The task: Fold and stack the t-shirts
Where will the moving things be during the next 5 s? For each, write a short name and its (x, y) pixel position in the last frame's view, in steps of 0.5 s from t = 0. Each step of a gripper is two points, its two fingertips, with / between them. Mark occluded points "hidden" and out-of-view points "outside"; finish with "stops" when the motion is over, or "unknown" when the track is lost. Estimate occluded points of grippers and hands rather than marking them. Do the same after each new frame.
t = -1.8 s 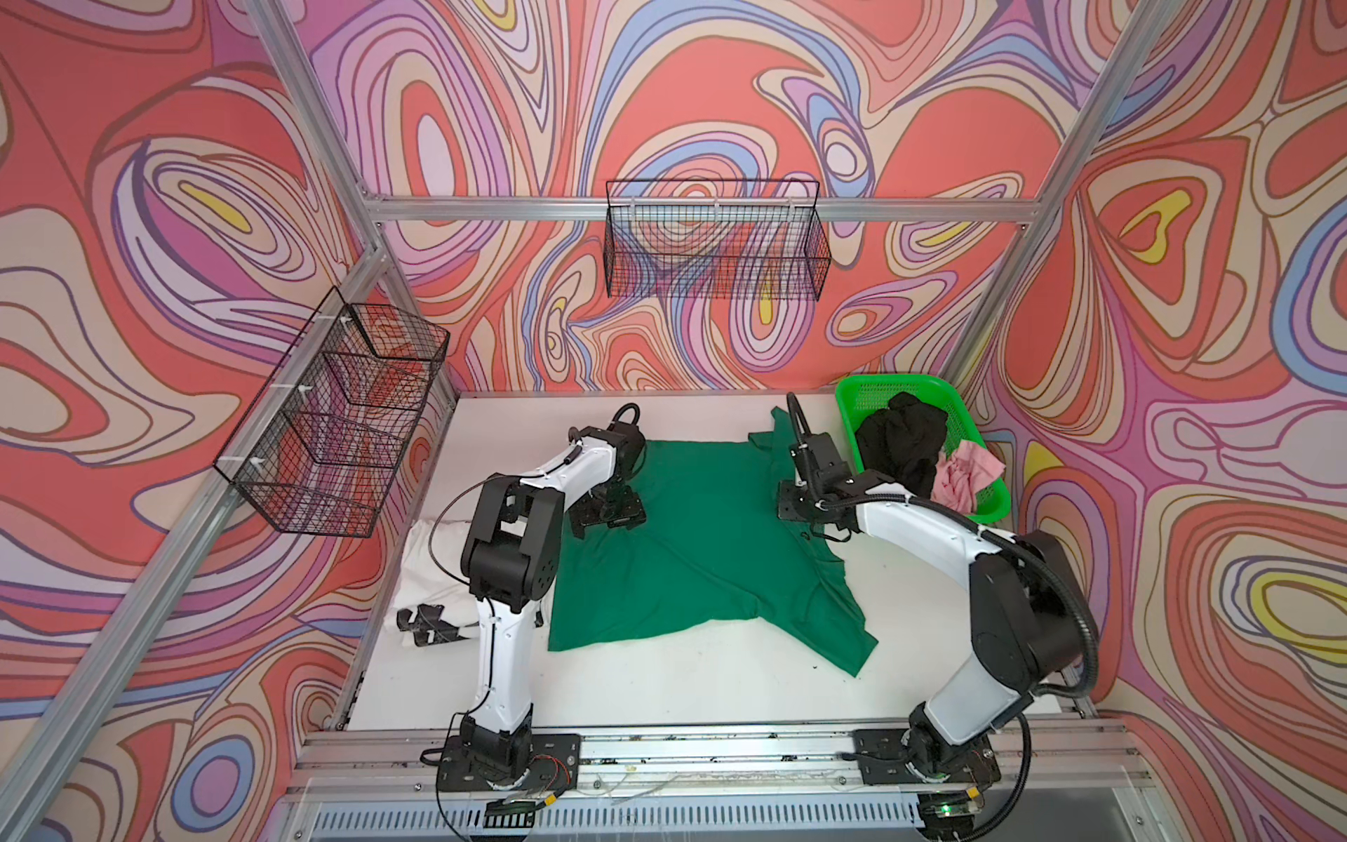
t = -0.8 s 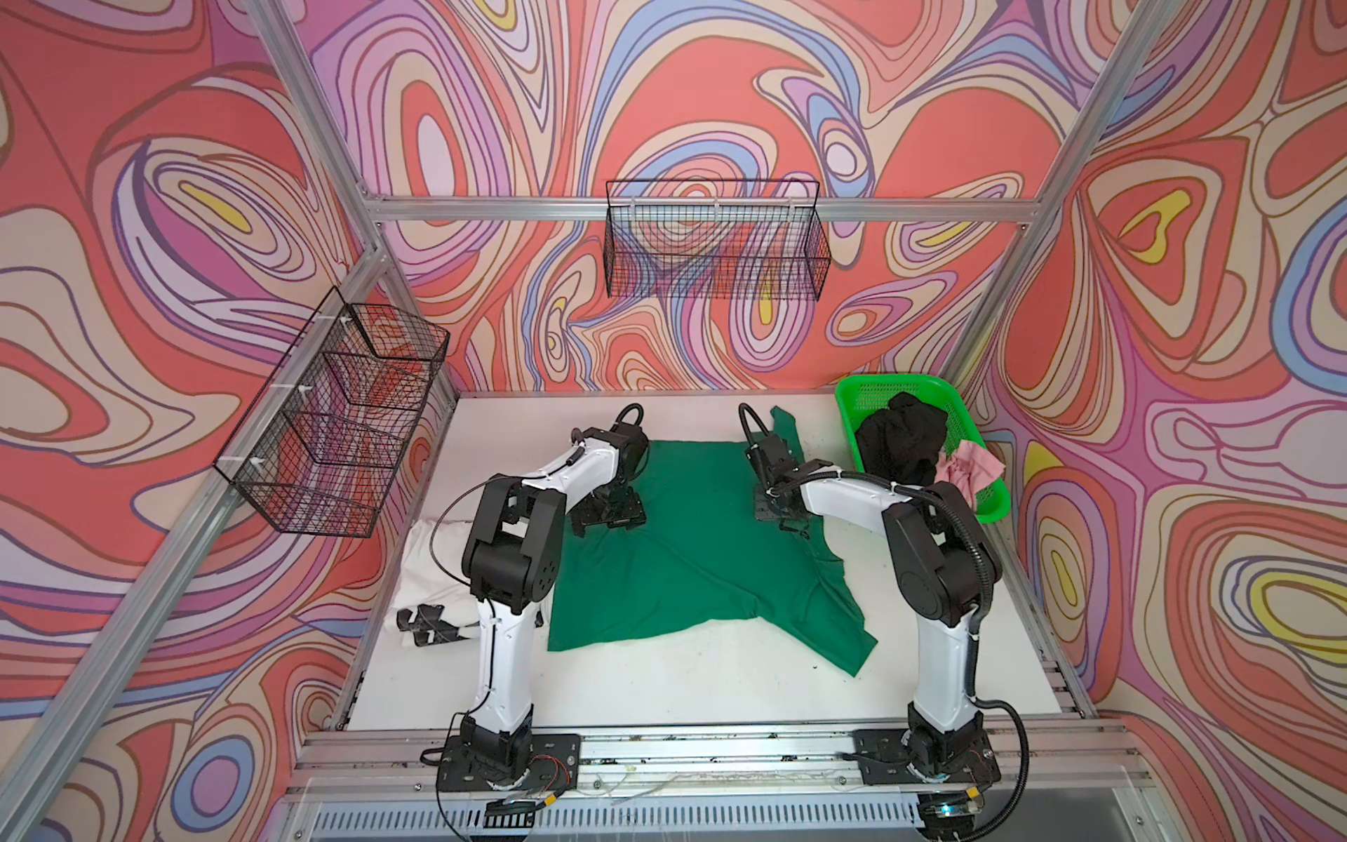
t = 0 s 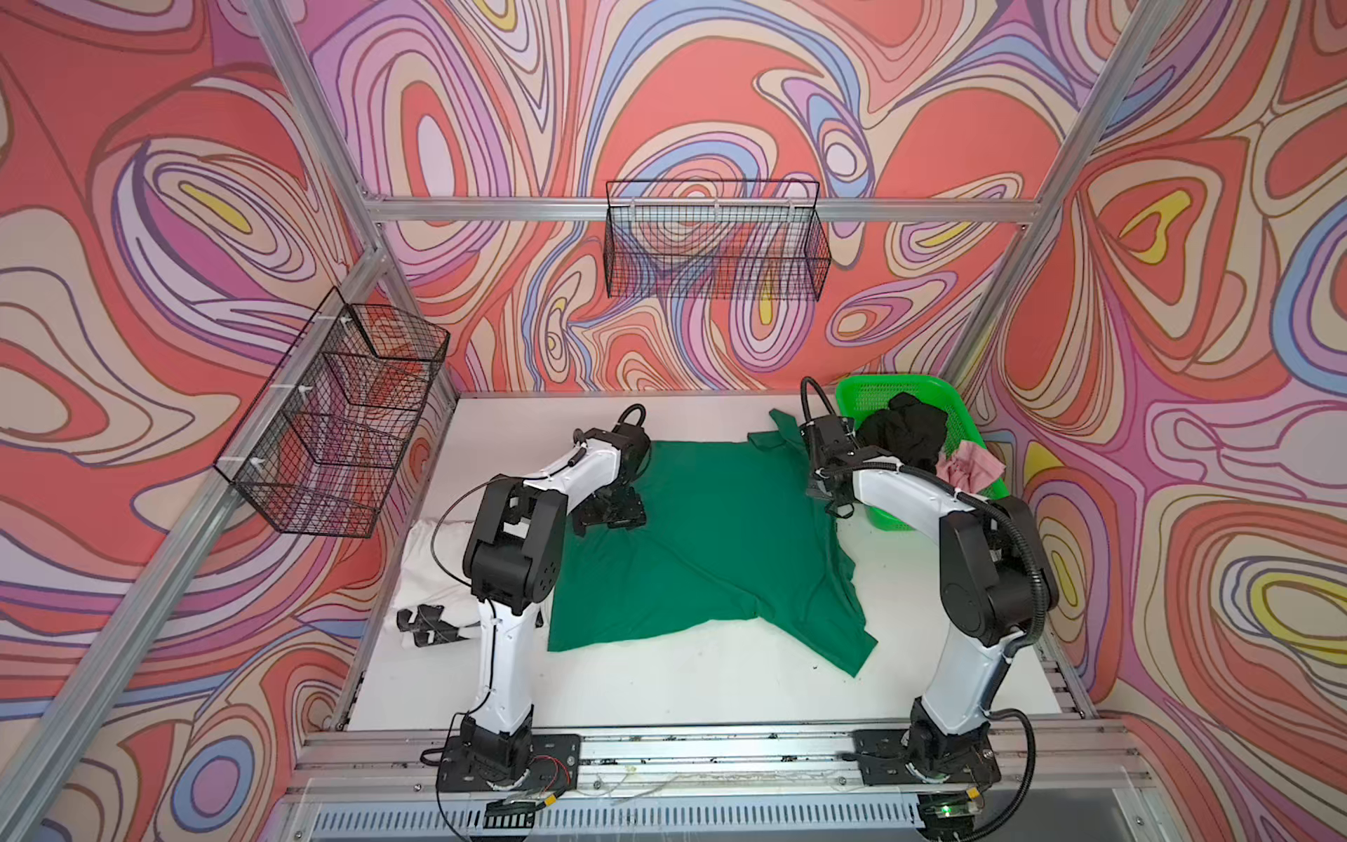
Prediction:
robot's right gripper: (839, 484)/(839, 484) (851, 468)/(866, 472) (780, 469)/(795, 473) (811, 453)/(827, 457) (798, 444)/(816, 449) (817, 512)/(843, 523) (819, 607)/(855, 621) (827, 661)/(858, 671) (832, 660)/(844, 663) (826, 607)/(826, 607) (822, 560)/(822, 560)

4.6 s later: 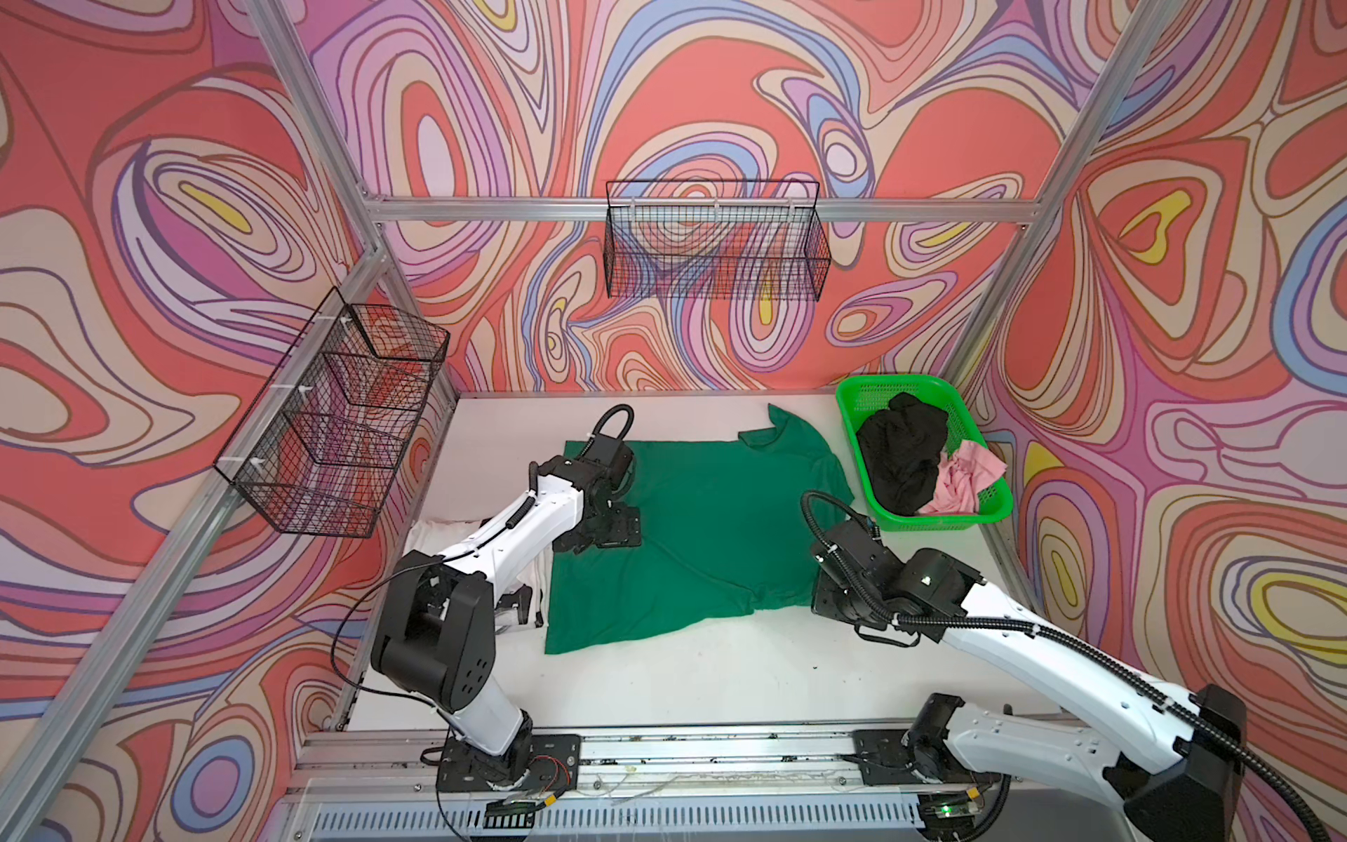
green t-shirt: (705, 530) (704, 530) (703, 529) (703, 528) (703, 528) (703, 528) (703, 528) (715, 540) (723, 549) (724, 552) (730, 562)
robot's right gripper: (827, 596)/(827, 596) (811, 544)/(811, 544) (779, 532)/(789, 535) (806, 565)/(820, 571) (804, 585)/(815, 590) (809, 583)/(815, 585) (818, 581)/(818, 581) (842, 600)/(842, 600) (855, 629)/(855, 629) (818, 651)/(818, 651) (811, 622)/(862, 644)

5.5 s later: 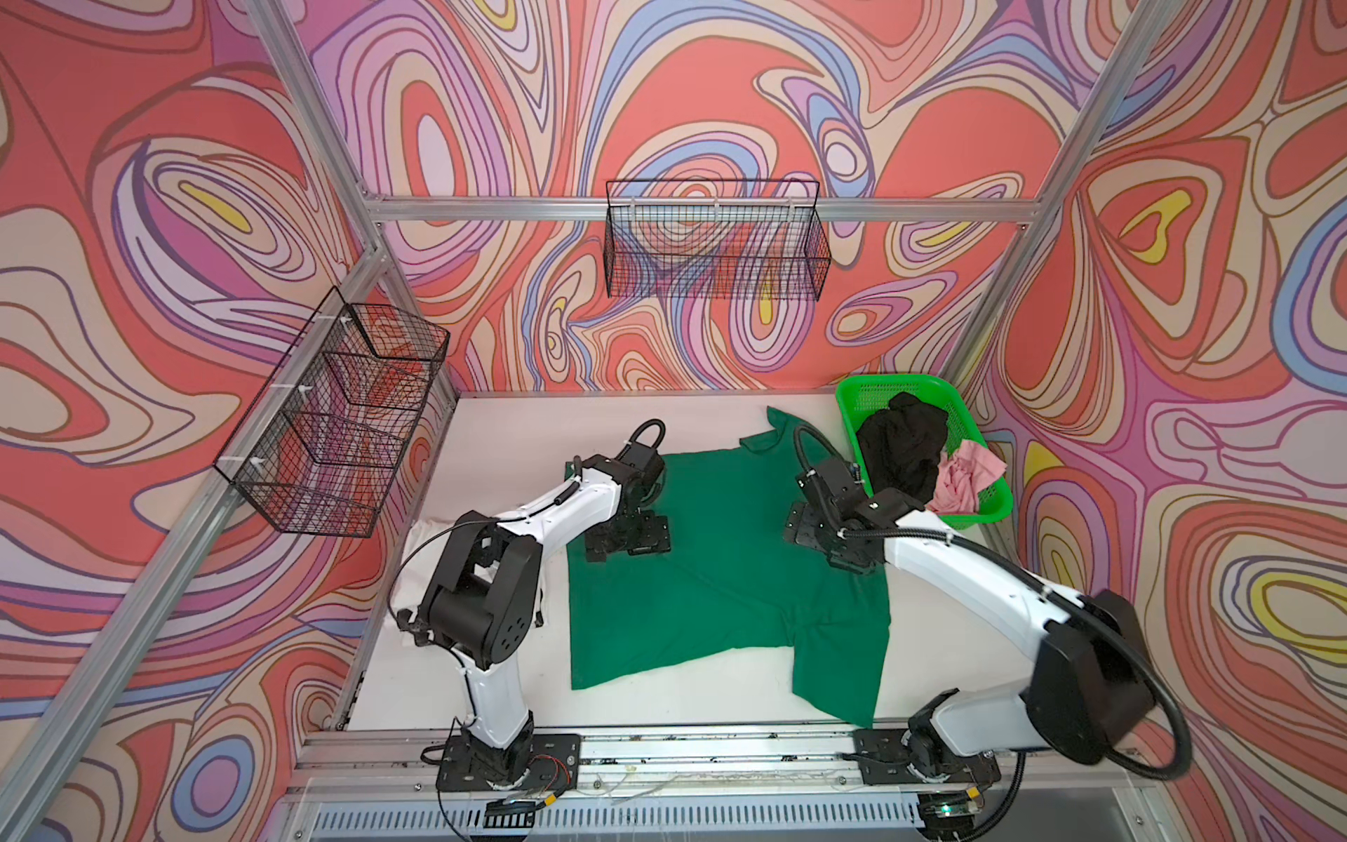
robot's left gripper: (608, 559)/(659, 551) (606, 564)/(655, 559) (589, 568)/(639, 566) (591, 563)/(643, 560) (570, 480)/(615, 457) (562, 471)/(597, 450) (572, 468)/(596, 454) (575, 467)/(594, 456) (580, 464)/(586, 461) stops
robot's right gripper: (793, 527)/(842, 544) (792, 539)/(836, 553) (793, 556)/(837, 574) (795, 565)/(844, 579) (759, 451)/(801, 465) (768, 420)/(798, 433) (772, 430)/(799, 440) (774, 436)/(796, 444) (776, 438)/(793, 444) (781, 440)/(794, 445) (788, 447)/(788, 447)

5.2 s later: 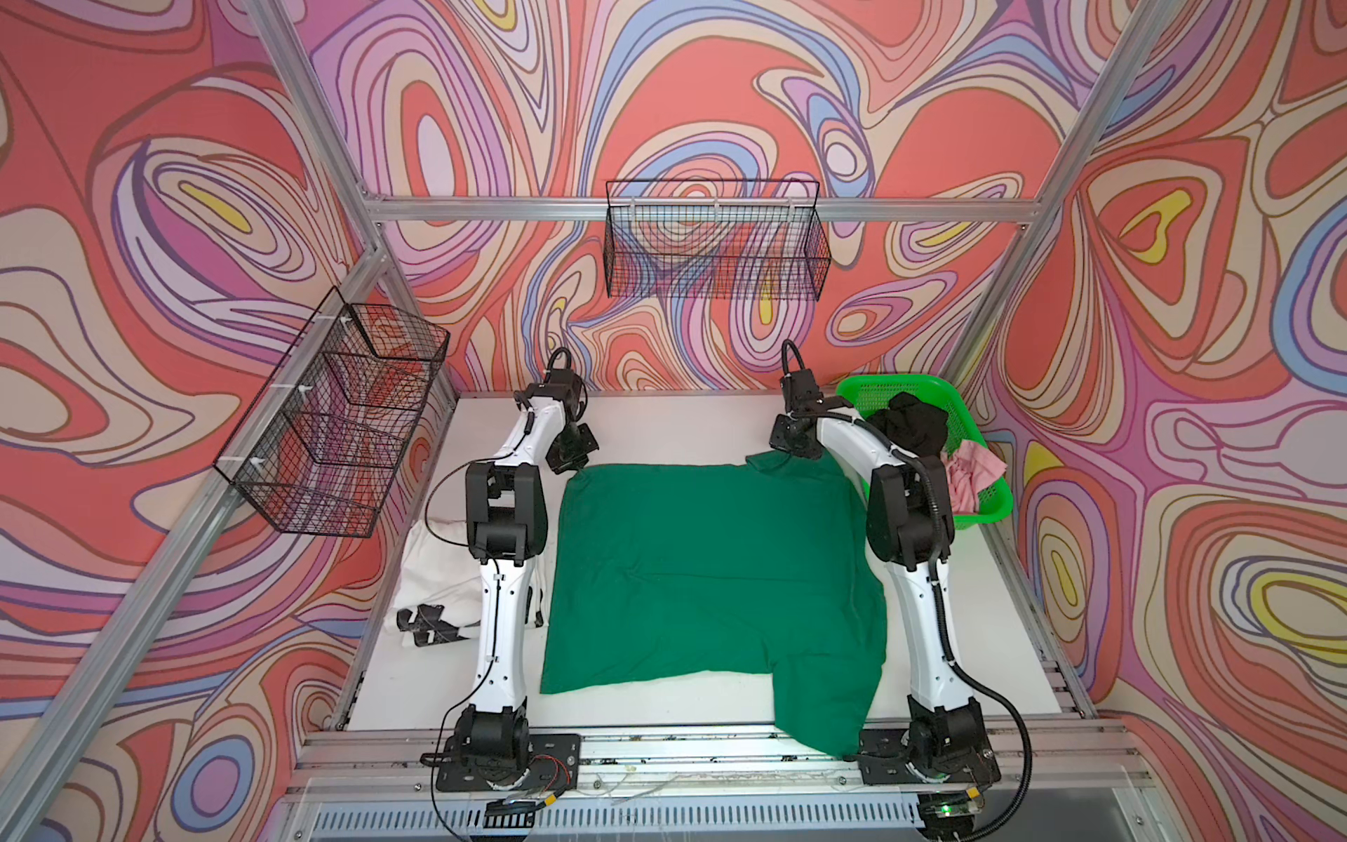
robot's left gripper: (581, 468)/(582, 467) (579, 458)/(580, 458) (574, 467)/(575, 466) (571, 479)/(571, 478) (569, 500)/(570, 499) (573, 514)/(574, 513) (570, 519)/(571, 518) (558, 518)/(573, 507) (549, 515)/(579, 494) (550, 507)/(584, 484) (552, 508)/(589, 484)
robot's right gripper: (789, 445)/(789, 445) (798, 419)/(798, 419) (808, 428)/(808, 428) (816, 456)/(816, 456) (826, 483)/(826, 483) (830, 508)/(830, 508) (831, 514)/(831, 514) (831, 529)/(831, 529) (828, 542)/(828, 542) (820, 553)/(820, 553) (821, 564)/(822, 565)

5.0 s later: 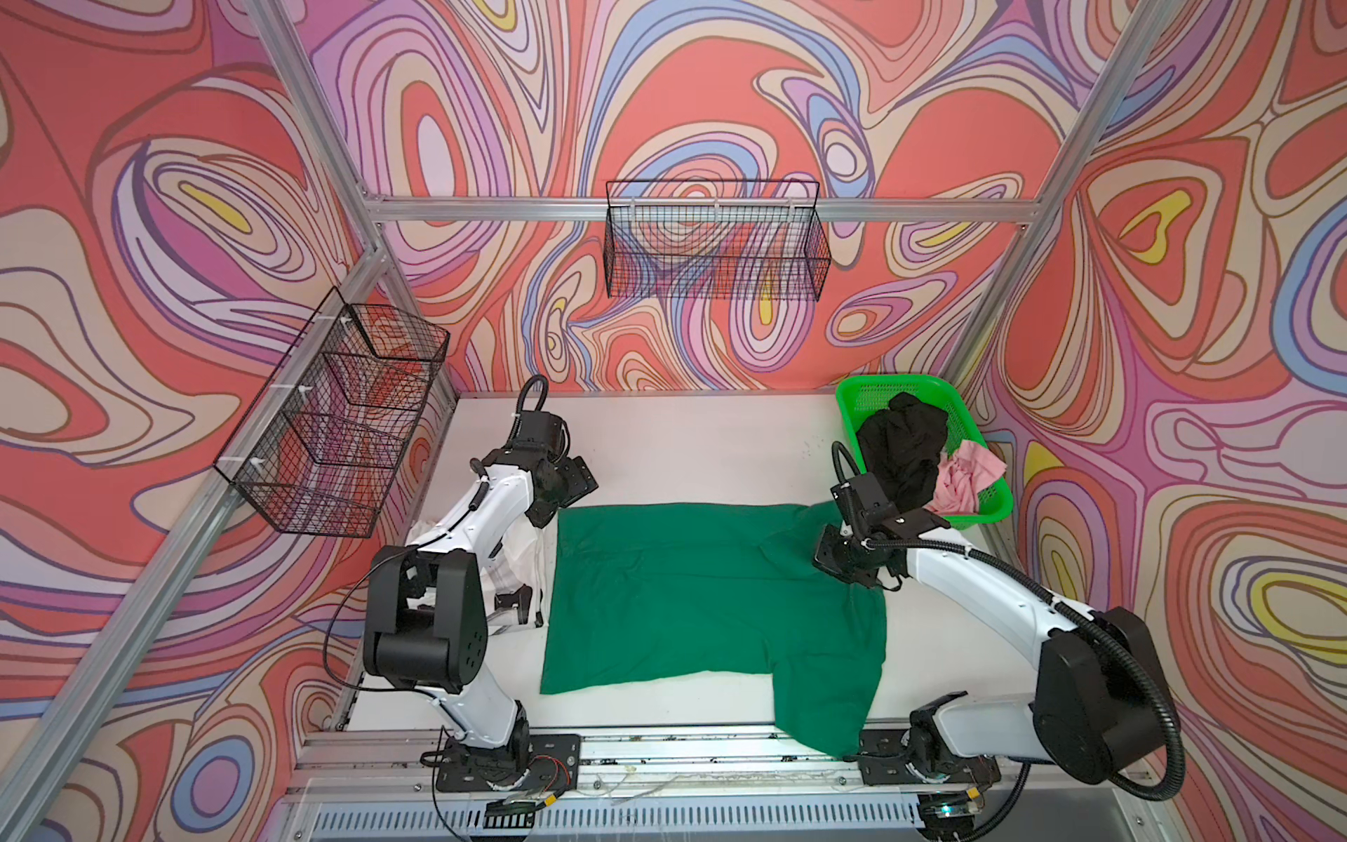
green t-shirt: (722, 602) (722, 602) (722, 602) (722, 602) (722, 602) (720, 581) (718, 560) stops
robot's left gripper: (552, 508)/(589, 484) (553, 506)/(592, 482) (559, 508)/(597, 484) (585, 510)/(624, 490) (588, 518)/(625, 498) (587, 497)/(625, 480) (585, 449)/(627, 431) (555, 526)/(598, 491) (541, 650)/(576, 605) (545, 659)/(568, 630) (548, 651)/(563, 633)
robot's right gripper: (821, 564)/(822, 565) (814, 551)/(835, 561) (800, 531)/(822, 541) (799, 526)/(824, 537) (800, 519)/(829, 533) (792, 495)/(820, 509) (778, 472)/(813, 491) (809, 530)/(853, 552) (811, 586)/(860, 606) (812, 599)/(861, 620) (815, 614)/(866, 638)

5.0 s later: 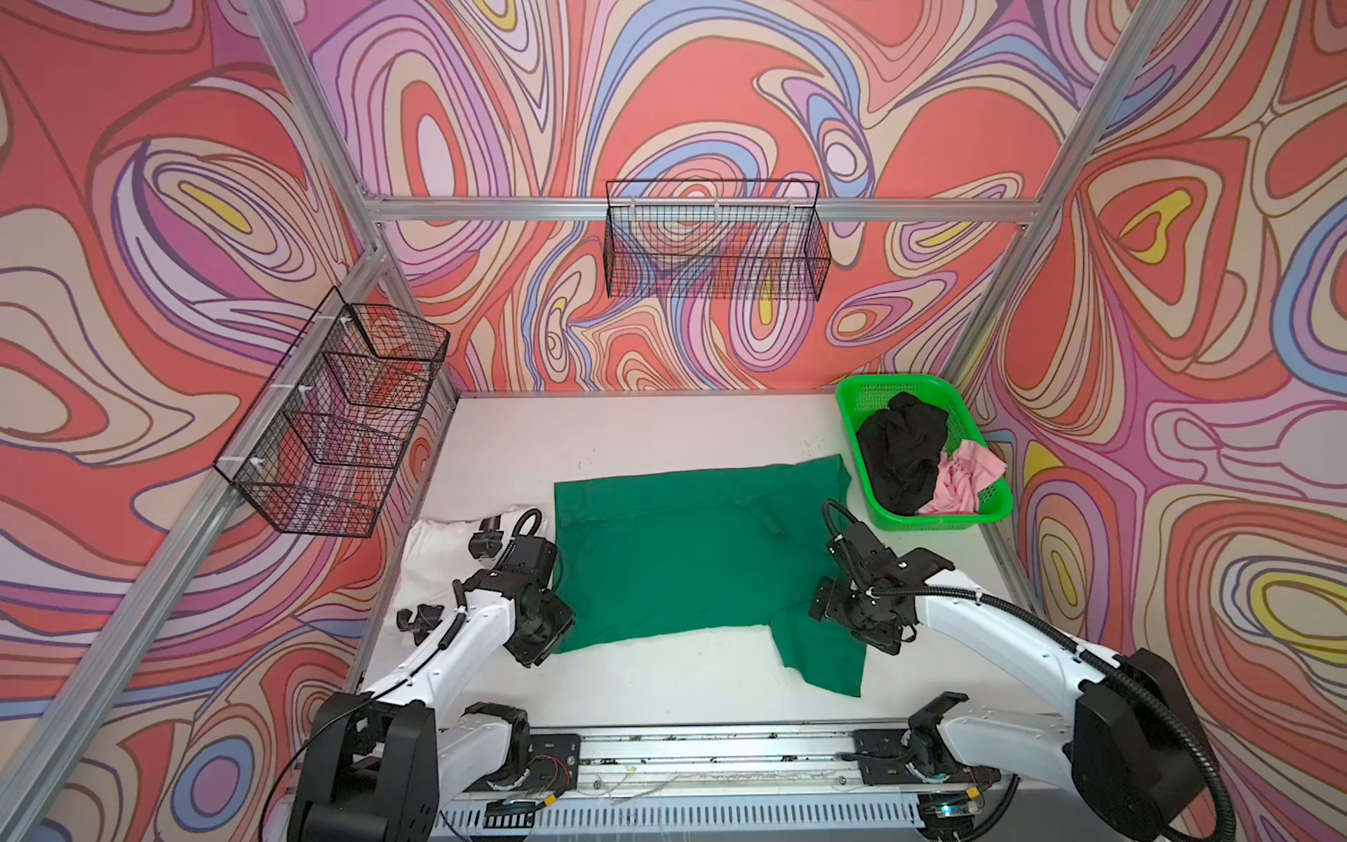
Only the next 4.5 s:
green t-shirt: (718, 560) (718, 560) (718, 560) (718, 560) (718, 560) (717, 557) (715, 549) (711, 537) (711, 526) (710, 523)
robot's left gripper: (548, 651)/(563, 633) (537, 666)/(560, 641) (548, 656)/(560, 644) (557, 644)/(558, 643) (558, 630)/(559, 629) (557, 627)/(558, 626) (555, 611)/(555, 610) (557, 596)/(558, 595) (557, 578)/(558, 577) (557, 567)/(558, 566)
robot's right gripper: (815, 614)/(866, 638) (831, 645)/(880, 668) (831, 660)/(880, 681) (830, 679)/(876, 696) (832, 689)/(852, 697) (846, 679)/(846, 679) (862, 595)/(862, 595) (854, 551)/(854, 551) (846, 509)/(846, 509) (824, 485)/(824, 485)

